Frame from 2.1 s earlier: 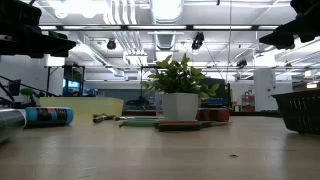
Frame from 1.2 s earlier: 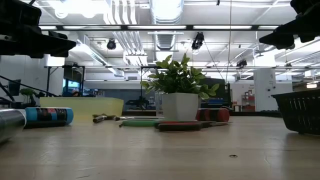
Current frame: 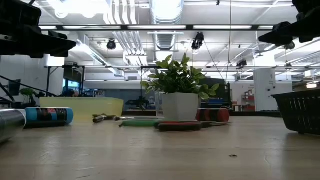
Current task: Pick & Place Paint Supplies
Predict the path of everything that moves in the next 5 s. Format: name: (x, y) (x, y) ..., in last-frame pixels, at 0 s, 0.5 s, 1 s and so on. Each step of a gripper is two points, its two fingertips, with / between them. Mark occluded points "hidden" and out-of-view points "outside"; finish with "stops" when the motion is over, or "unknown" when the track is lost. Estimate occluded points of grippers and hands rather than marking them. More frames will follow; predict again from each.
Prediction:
robot's right gripper: (276, 34)/(258, 39) (273, 50)/(257, 58) (272, 41)/(257, 51) stops

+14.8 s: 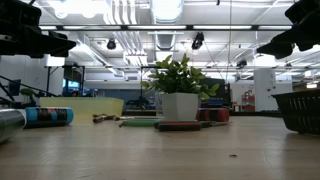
robot's left gripper: (75, 45)/(68, 44) (75, 45)/(68, 44) (75, 45)/(68, 44) (75, 45)/(68, 44) (75, 45)/(68, 44) (75, 45)/(68, 44) (74, 43)/(67, 46) (74, 43)/(68, 48) (77, 26)/(72, 30) outside outside
robot's right gripper: (272, 41)/(257, 51) (272, 41)/(257, 51) (272, 41)/(257, 51) (273, 41)/(257, 51) (272, 41)/(257, 51) (272, 41)/(257, 51) (273, 43)/(256, 48) (266, 15)/(252, 19) outside outside outside

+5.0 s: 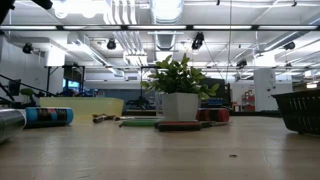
robot's left gripper: outside outside outside outside outside outside (83, 38)/(91, 34) (101, 83)/(109, 80) (101, 96)/(117, 89) (95, 112)/(114, 105) (92, 117)/(111, 112)

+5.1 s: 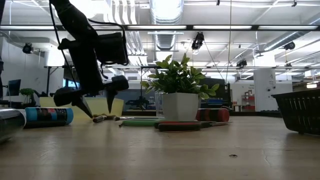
paintbrush with silver ferrule: (100, 118) (107, 115) (115, 97) (137, 48) (157, 34) hidden hidden hidden hidden hidden hidden
brown paintbrush: (106, 117) (107, 117) (116, 105) (136, 52) (155, 36) hidden hidden hidden hidden hidden hidden
robot's left gripper: (93, 118)/(110, 113) (100, 119)/(101, 119) (112, 104)/(113, 103) (133, 50)/(133, 50) (150, 34)/(150, 33) (174, 50)/(174, 49) (171, 81)/(172, 81) (171, 85)/(173, 84) (172, 71)/(180, 65) (156, 23)/(161, 13) (117, 33)/(121, 25)

